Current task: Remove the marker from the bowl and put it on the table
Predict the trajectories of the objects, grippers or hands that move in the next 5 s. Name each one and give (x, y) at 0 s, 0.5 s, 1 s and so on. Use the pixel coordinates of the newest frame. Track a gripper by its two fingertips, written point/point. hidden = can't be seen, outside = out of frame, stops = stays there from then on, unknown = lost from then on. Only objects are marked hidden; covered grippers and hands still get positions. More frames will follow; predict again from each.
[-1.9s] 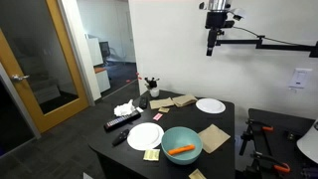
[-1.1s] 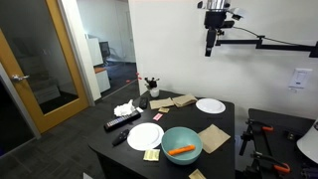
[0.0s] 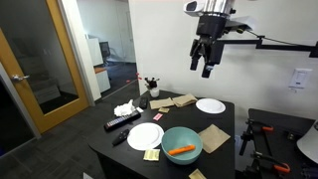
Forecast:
gripper: (192, 69)/(204, 76) (192, 88)/(206, 99) (186, 105)/(200, 119) (184, 118)/(198, 134) (184, 125)/(197, 141) (184, 127)/(197, 142) (184, 129)/(198, 145) (179, 132)/(191, 148) (174, 138)/(184, 154) (174, 141)/(183, 155) (177, 148)/(180, 153)

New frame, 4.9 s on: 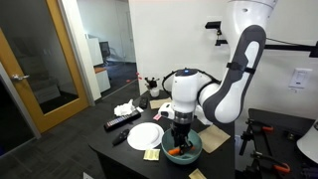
orange marker: (181, 150) (181, 150) (179, 141) (177, 129) (176, 118) (174, 113) (171, 118) (168, 121) stops
gripper: (176, 146)/(181, 154) (178, 149)/(180, 152) (176, 141)/(178, 144) (173, 126)/(174, 129) (171, 113)/(172, 115) (172, 112)/(172, 114) (169, 117)/(169, 119) (165, 118)/(165, 122) (162, 106)/(161, 115) (163, 92)/(161, 101) (169, 82)/(168, 90)

